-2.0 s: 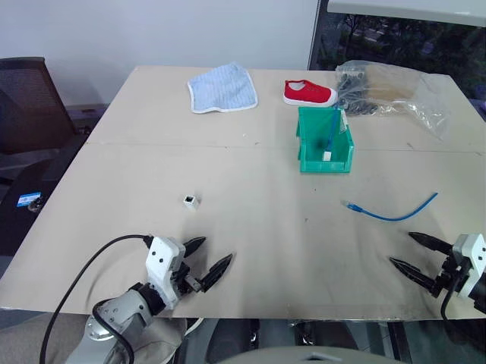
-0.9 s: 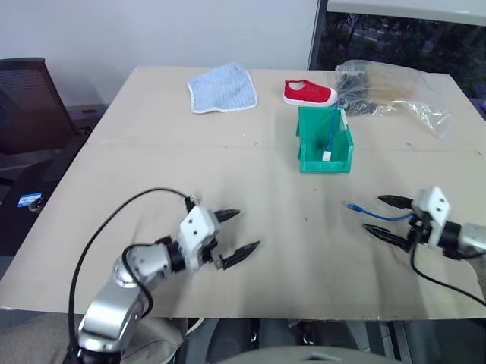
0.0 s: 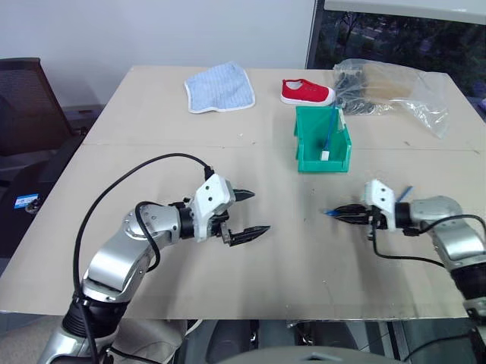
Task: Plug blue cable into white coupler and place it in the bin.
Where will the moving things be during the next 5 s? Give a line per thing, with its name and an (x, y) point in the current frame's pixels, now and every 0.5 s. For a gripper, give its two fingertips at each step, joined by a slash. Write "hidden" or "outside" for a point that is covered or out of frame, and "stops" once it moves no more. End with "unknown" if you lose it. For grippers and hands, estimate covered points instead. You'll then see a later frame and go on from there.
blue ethernet cable: (373, 212) (357, 211) (341, 209) (342, 203) (345, 192) (353, 192) (361, 194) (371, 190) (374, 185) (371, 179) (370, 180)
left gripper: (255, 194)/(270, 227) (271, 196)/(283, 227) (287, 198)/(296, 228) (299, 202)/(305, 222) (312, 207)/(314, 213) (315, 208)/(319, 216) (313, 205)/(319, 222) (290, 189)/(304, 213) (213, 162)/(245, 179) (188, 191)/(222, 200) (182, 194)/(216, 202)
right gripper: (333, 210)/(331, 216) (344, 210)/(336, 228) (355, 211)/(341, 239) (350, 211)/(336, 236) (339, 215)/(328, 230) (332, 209)/(327, 219) (329, 204)/(326, 210) (332, 195)/(330, 199) (337, 190)/(334, 194) (335, 184)/(332, 188) (335, 183)/(332, 188)

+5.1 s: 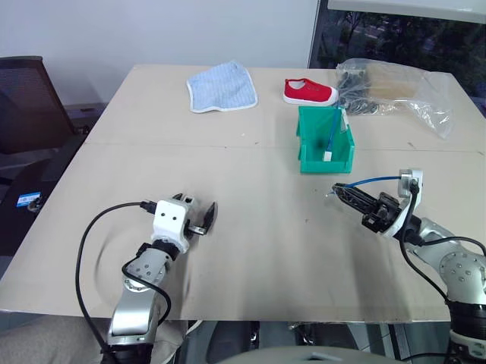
blue ethernet cable: (370, 180) (371, 177) (356, 170) (348, 167) (341, 176) (335, 175) (331, 174) (330, 173) (330, 171) (335, 147) (353, 91)
white coupler: (191, 202) (195, 201) (275, 202) (293, 211) (294, 215) (293, 216) (292, 217) (295, 218) (296, 217) (301, 195) (321, 141)
left gripper: (181, 193)/(215, 202) (191, 197)/(207, 198) (280, 200)/(286, 209) (300, 212)/(304, 223) (301, 216)/(306, 227) (300, 216)/(305, 227) (299, 217)/(304, 228) (302, 218)/(307, 229) (304, 209)/(307, 230) (293, 180)/(301, 210) (269, 137)/(293, 158)
right gripper: (335, 184)/(332, 188) (336, 181)/(333, 185) (309, 190)/(306, 197) (300, 194)/(298, 202) (297, 208)/(297, 215) (294, 208)/(294, 216) (293, 208)/(292, 216) (296, 209)/(295, 216) (296, 204)/(295, 211) (301, 179)/(300, 185) (322, 124)/(320, 130)

